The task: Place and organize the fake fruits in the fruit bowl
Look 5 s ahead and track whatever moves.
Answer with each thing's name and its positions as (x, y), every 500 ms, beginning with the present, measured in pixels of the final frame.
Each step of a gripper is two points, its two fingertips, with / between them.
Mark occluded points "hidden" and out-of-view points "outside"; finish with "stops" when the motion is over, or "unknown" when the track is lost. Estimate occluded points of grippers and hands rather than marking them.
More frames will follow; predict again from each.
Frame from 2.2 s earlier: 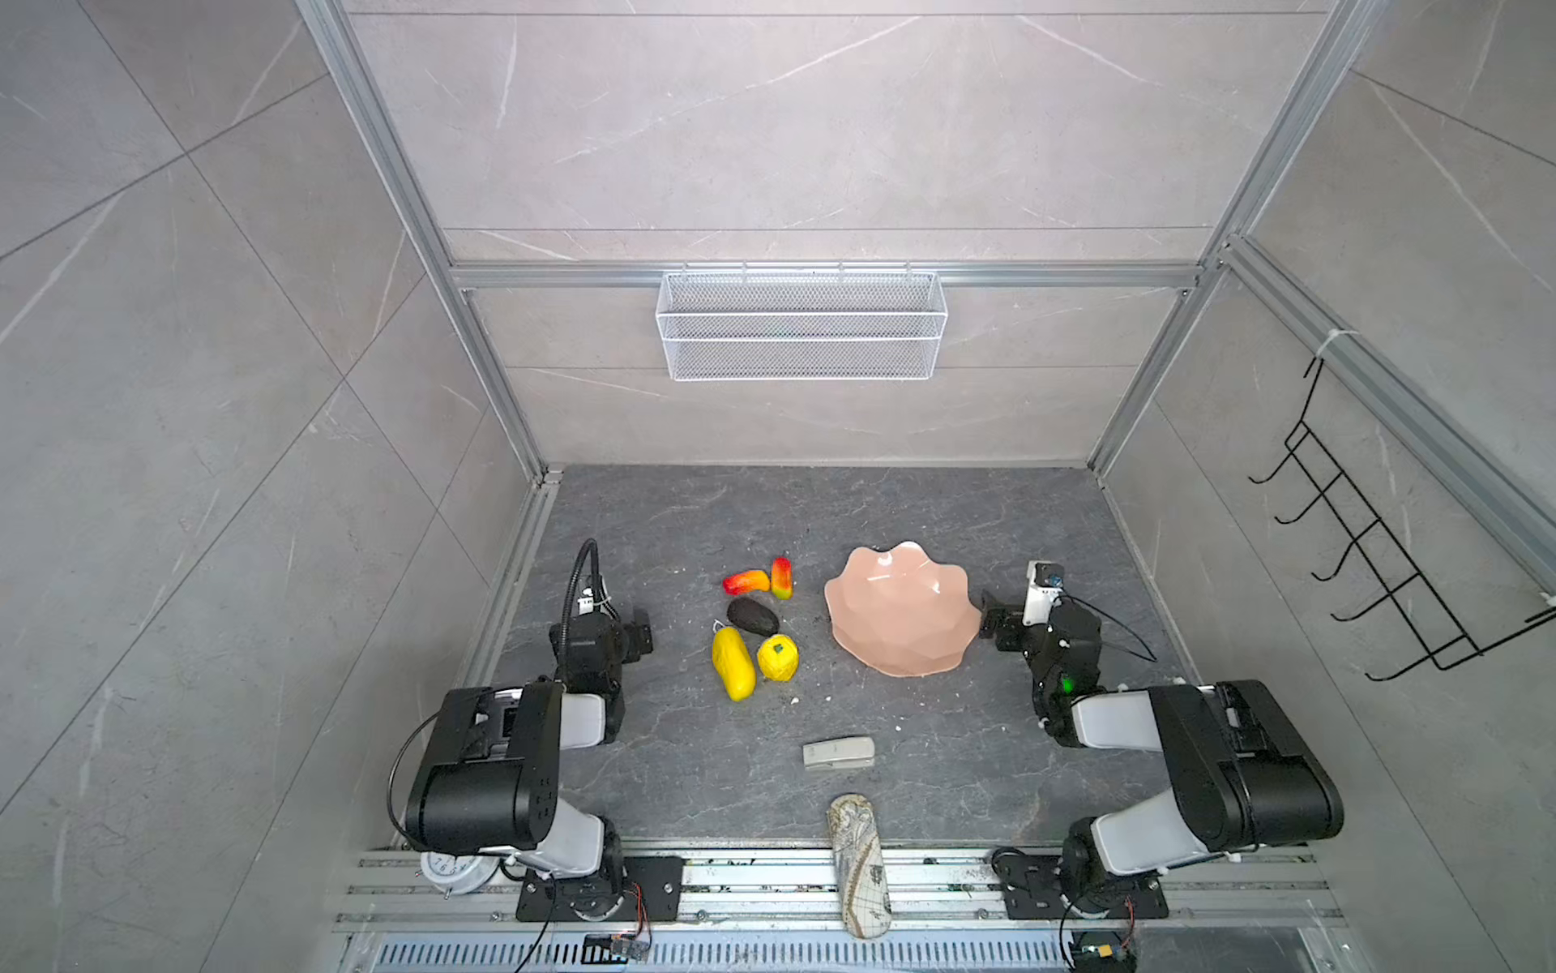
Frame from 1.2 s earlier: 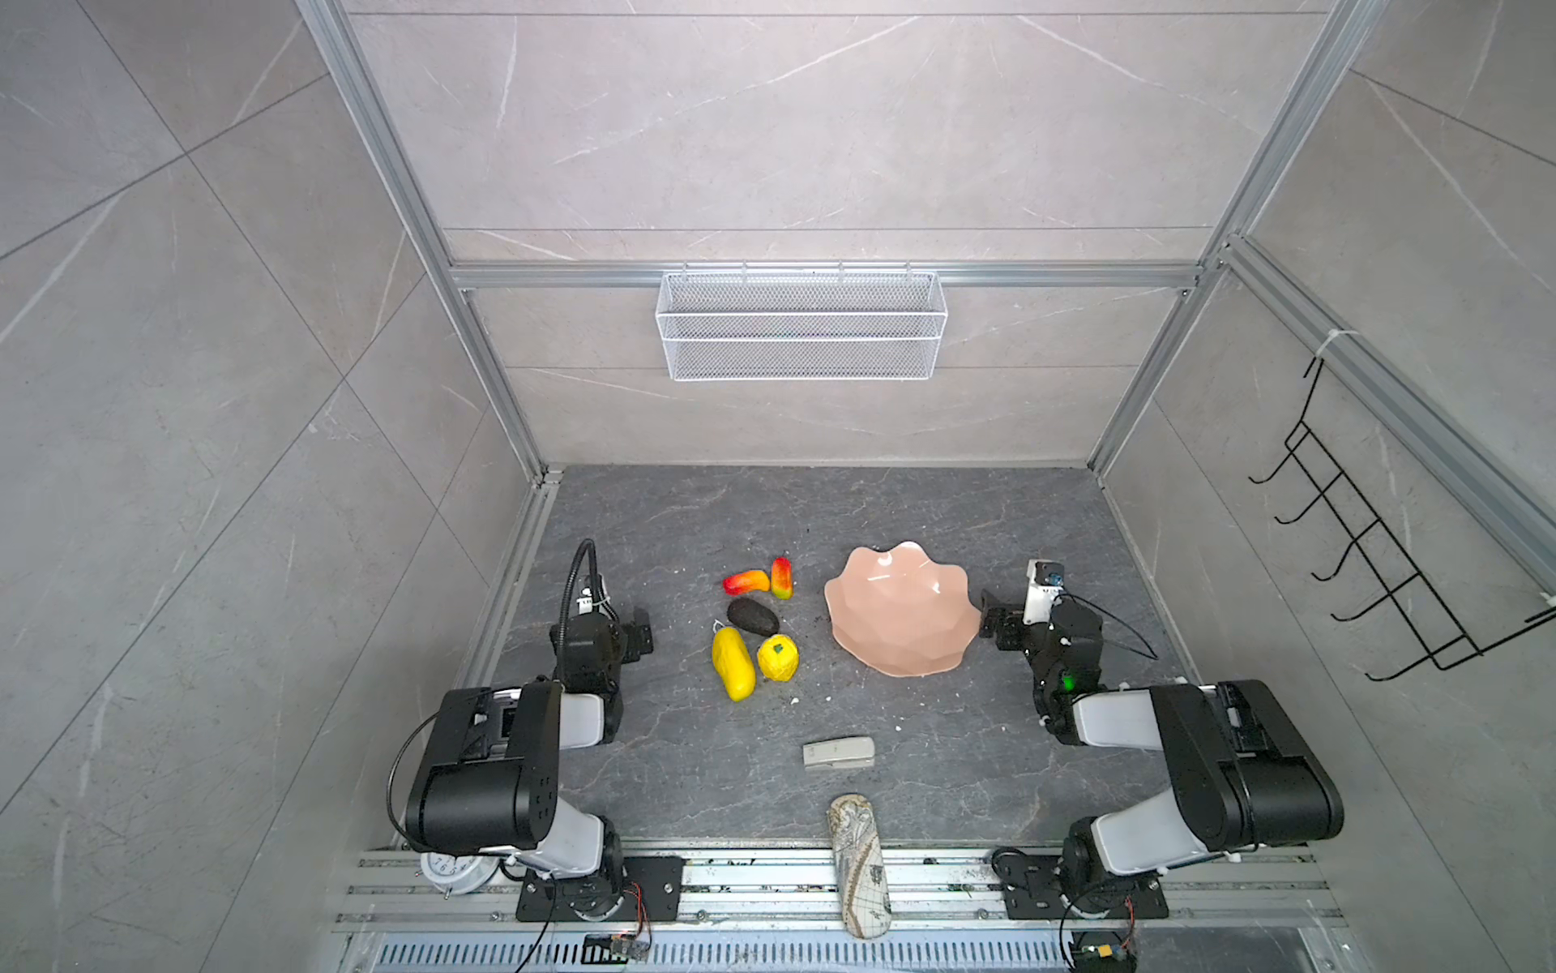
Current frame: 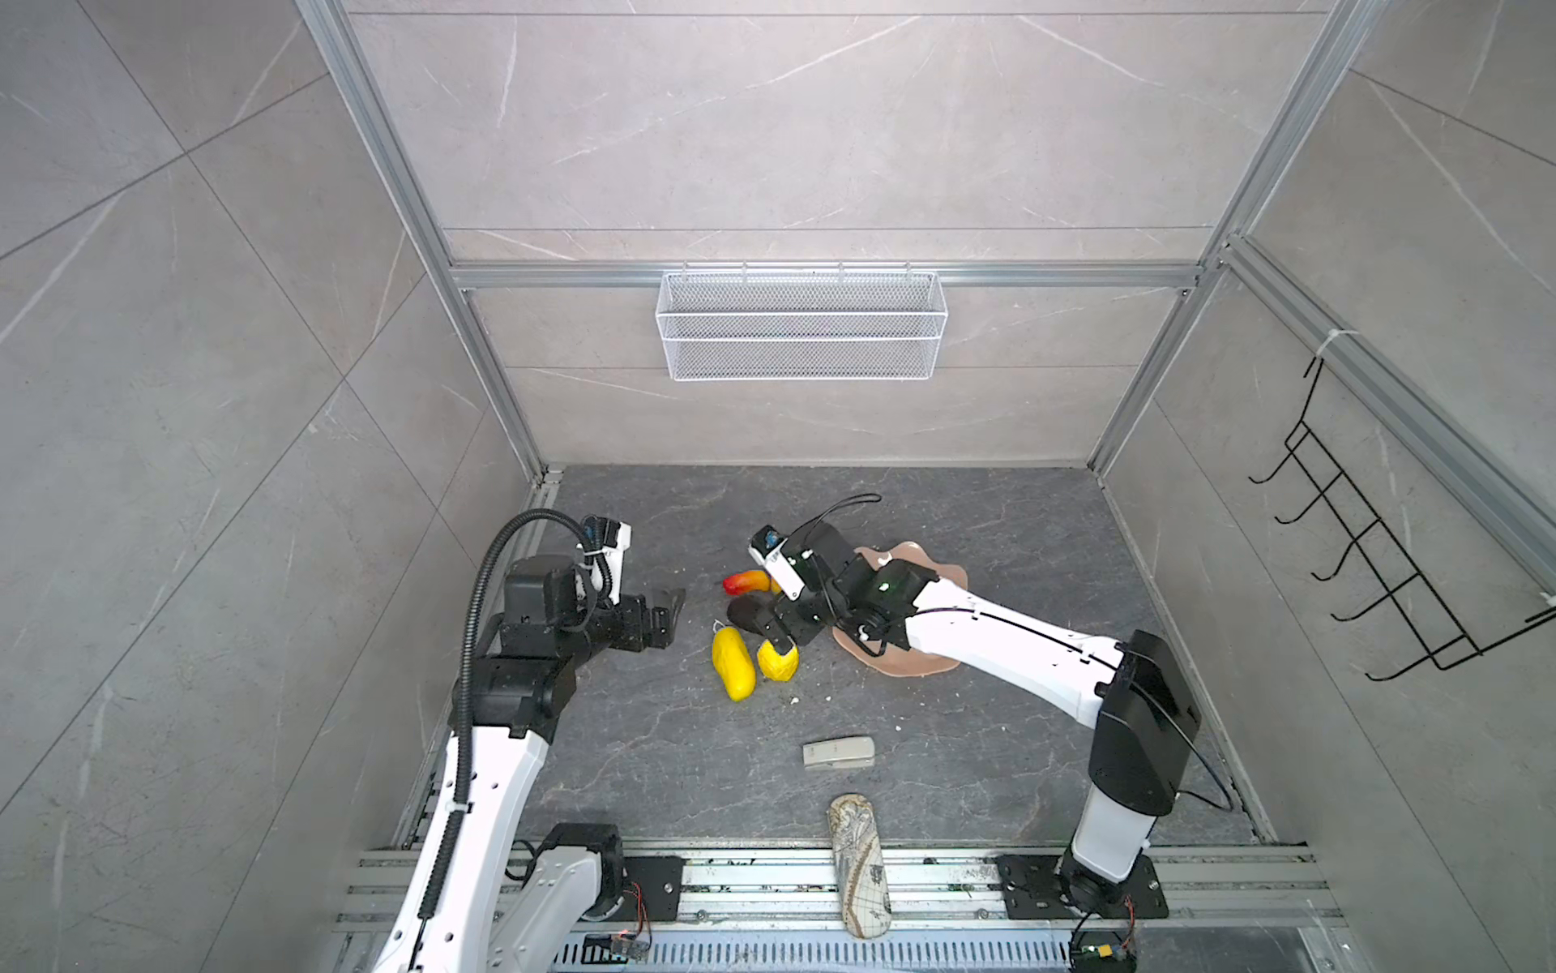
round yellow apple: (778, 657) (778, 657) hidden (788, 606) (871, 577) hidden hidden hidden hidden hidden (905, 608)
right gripper: (759, 637)/(788, 615) (763, 669)/(795, 647) (772, 653)/(800, 630) (780, 627)/(807, 603) (859, 594)/(891, 581) (891, 593)/(926, 583) (888, 601)/(925, 593) (886, 607)/(924, 600) (882, 609)/(925, 600) (861, 603)/(909, 591) (790, 618)/(834, 601)

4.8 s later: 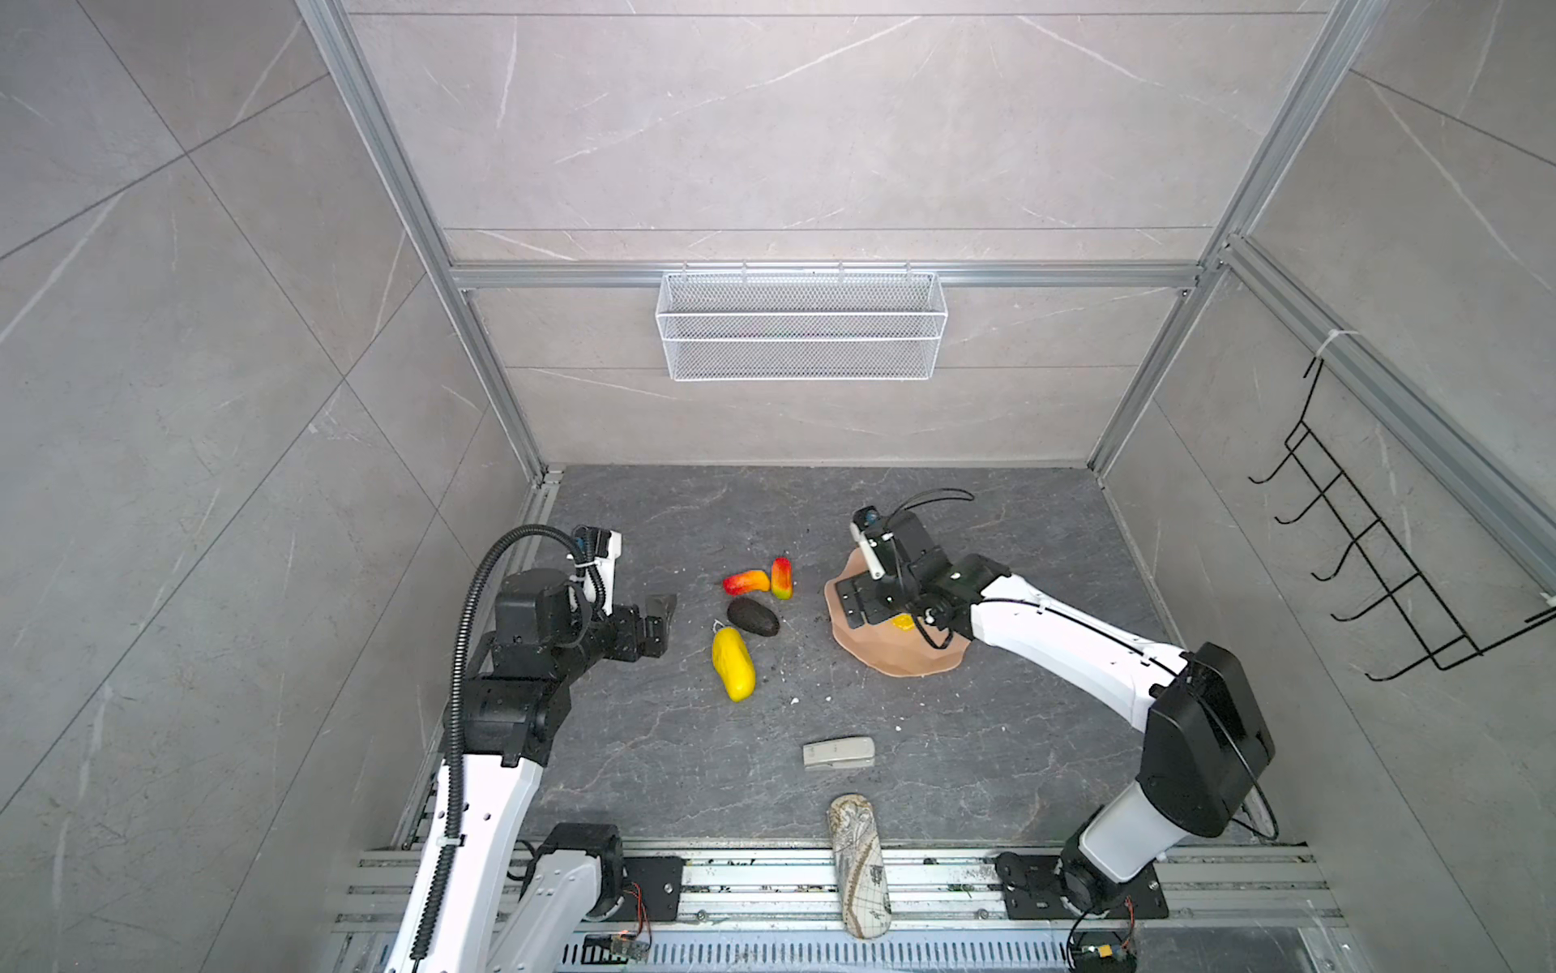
long yellow fruit: (732, 662) (732, 662) (732, 662) (739, 662) (790, 621) (843, 609) (861, 613) (873, 625) stops
right gripper: (836, 598)/(883, 584) (720, 647)/(761, 628) (710, 659)/(754, 647) (720, 662)/(756, 649) (774, 625)/(807, 609) (828, 612)/(860, 599) (844, 616)/(877, 604) (851, 627)/(885, 612) (828, 616)/(867, 597) (761, 630)/(788, 603) (739, 632)/(763, 603)

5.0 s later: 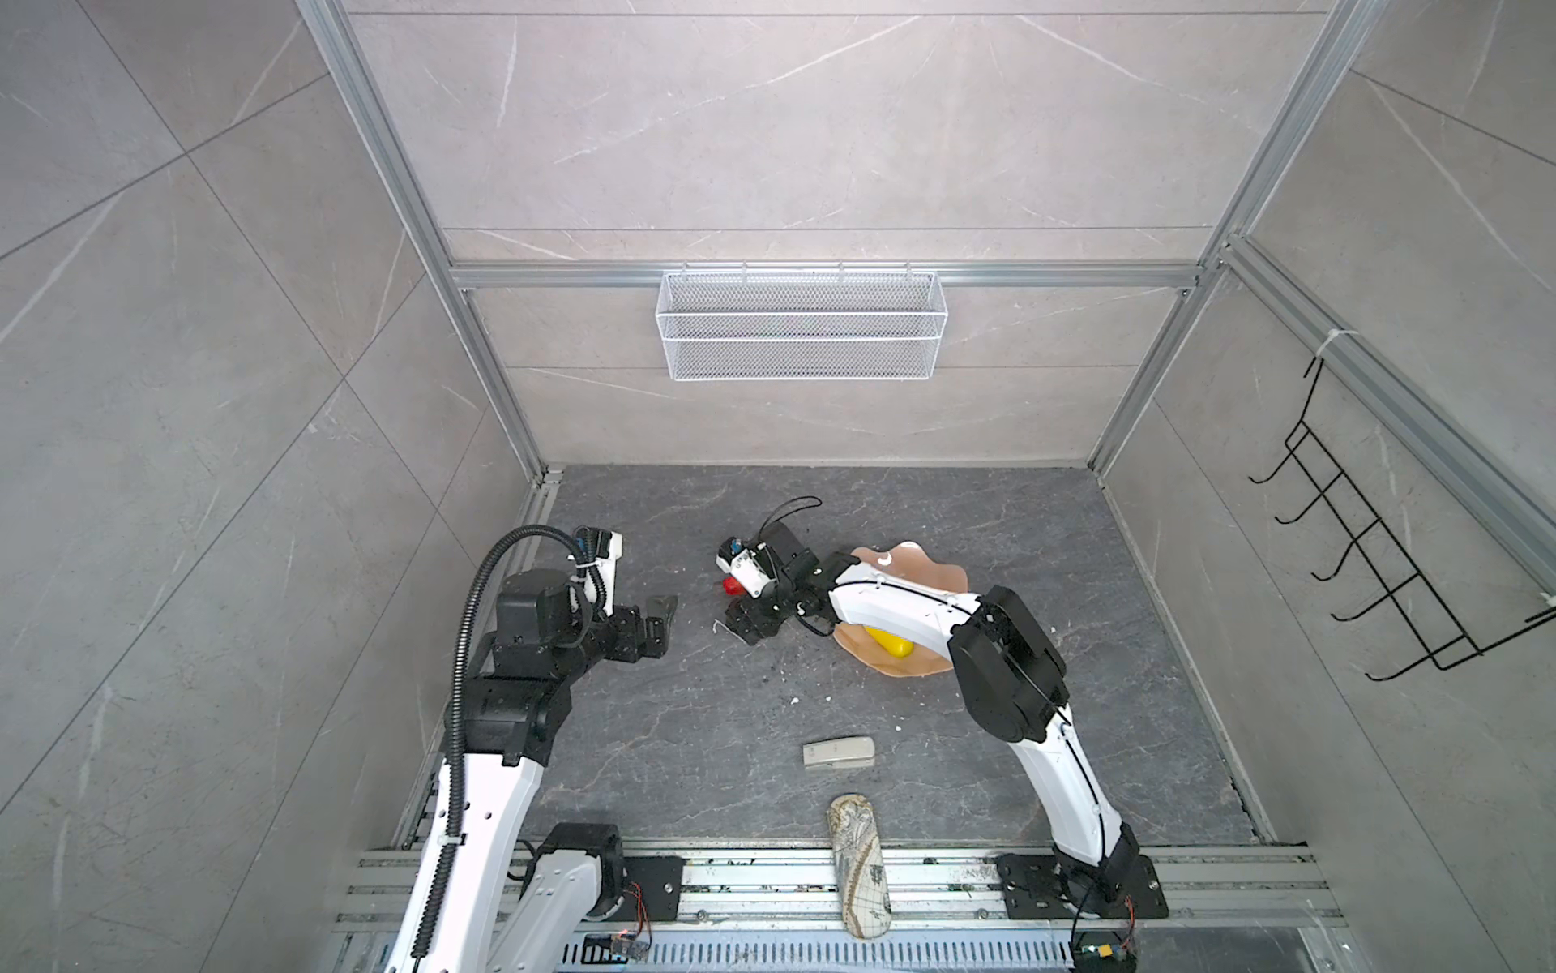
dark avocado: (754, 615) (754, 619) (792, 615) (900, 586) (912, 603) (938, 611) (944, 614) (936, 620) (929, 625) stops
right gripper: (739, 632)/(763, 603) (744, 634)/(765, 607) (784, 628)/(805, 603) (885, 594)/(917, 579) (897, 608)/(929, 598) (924, 613)/(956, 611) (932, 614)/(962, 616) (924, 617)/(955, 621) (917, 620)/(948, 625) (859, 589)/(897, 587) (776, 574)/(812, 564)

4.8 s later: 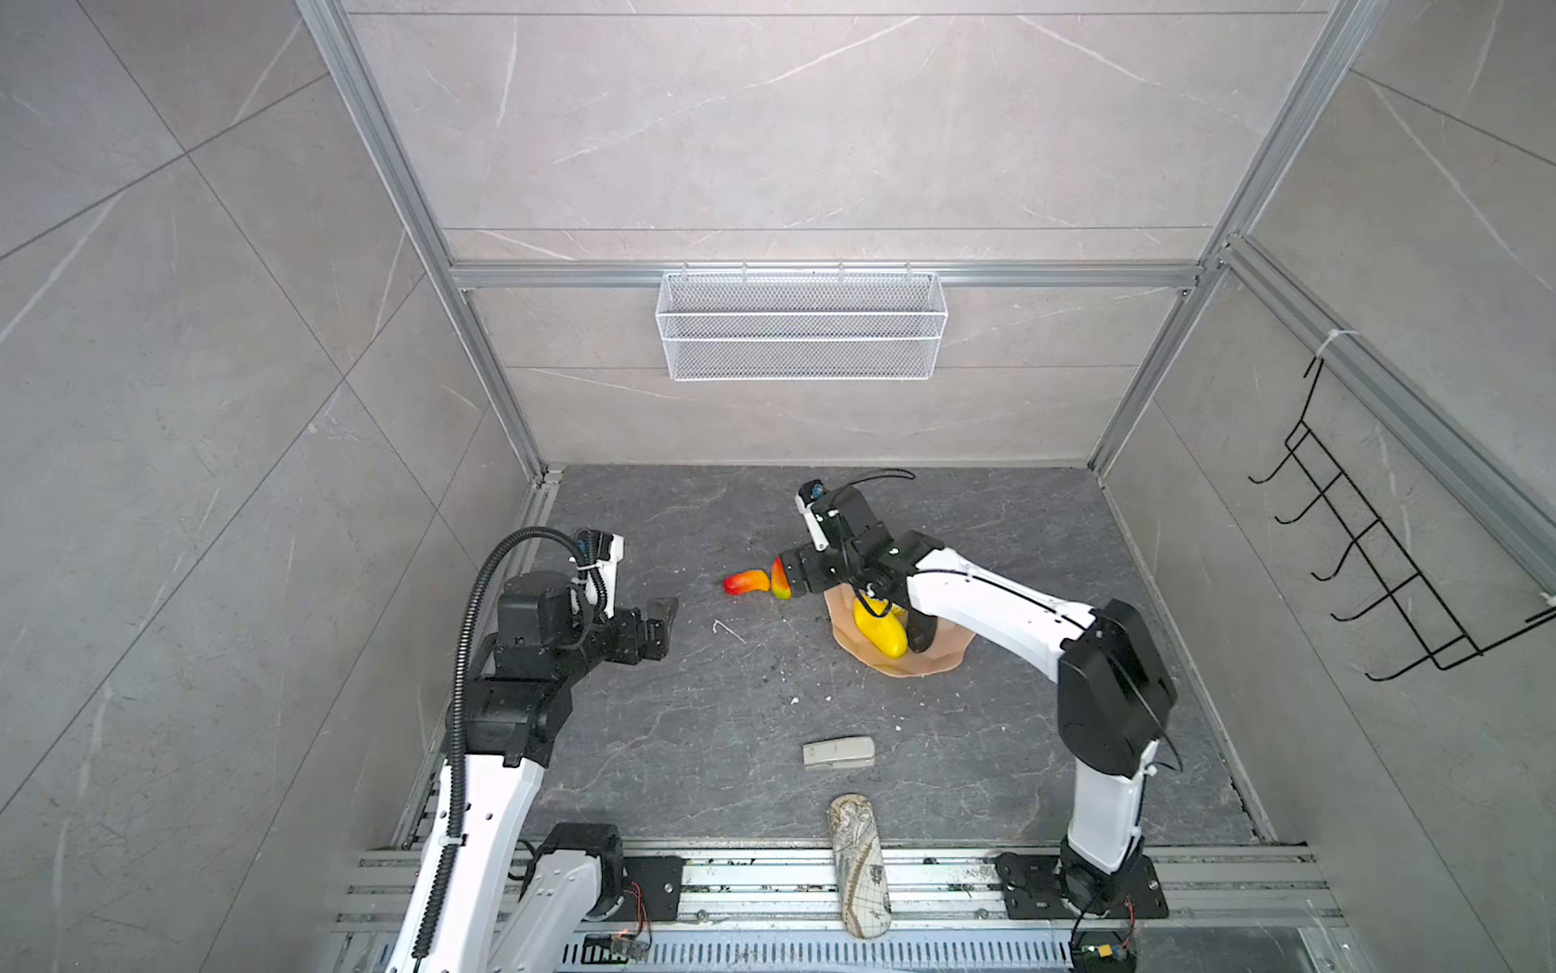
red-yellow mango: (780, 577) hidden hidden hidden (839, 586) hidden hidden (857, 627) stops
right gripper: (783, 572)/(819, 559) (765, 578)/(801, 570) (765, 581)/(795, 574) (776, 579)/(803, 570) (819, 595)/(844, 583) (836, 618)/(860, 606) (825, 624)/(851, 609) (777, 607)/(803, 585) (727, 598)/(746, 572) stops

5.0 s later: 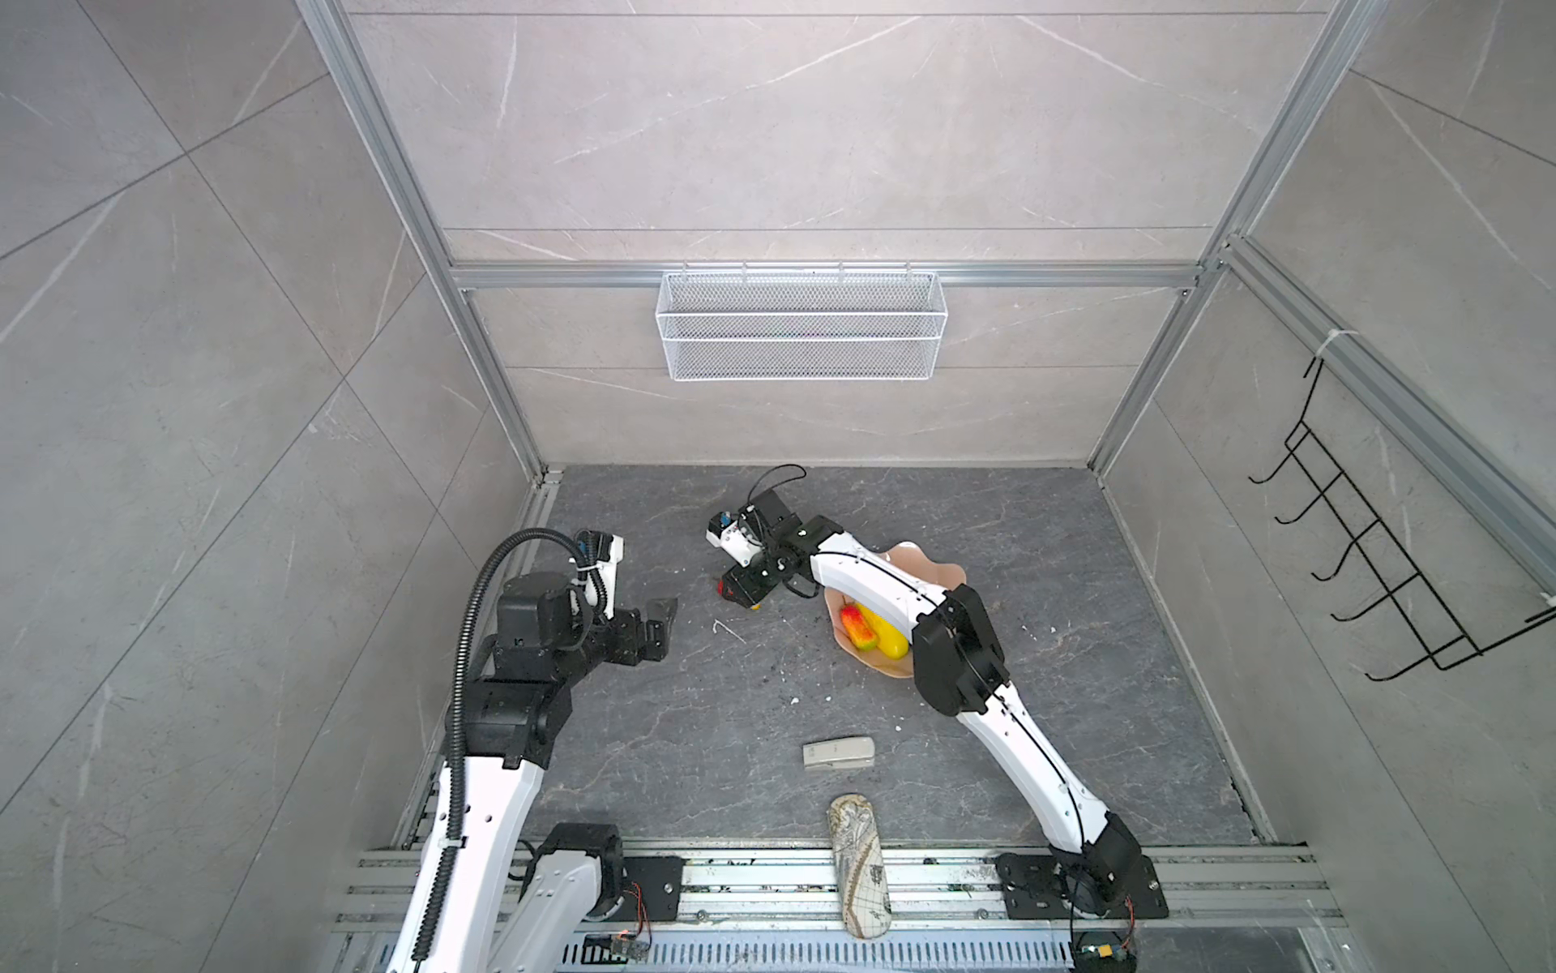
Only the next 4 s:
red-yellow mango: (739, 591) (739, 593) (742, 596) (887, 535) (927, 588) (949, 621) stops
right gripper: (732, 601)/(749, 581) (732, 603)/(749, 584) (737, 603)/(754, 586) (880, 547)/(900, 528) (915, 591)/(939, 584) (934, 612)/(964, 613) (954, 594)/(979, 586) (988, 598)/(999, 576) (991, 611)/(1001, 592)

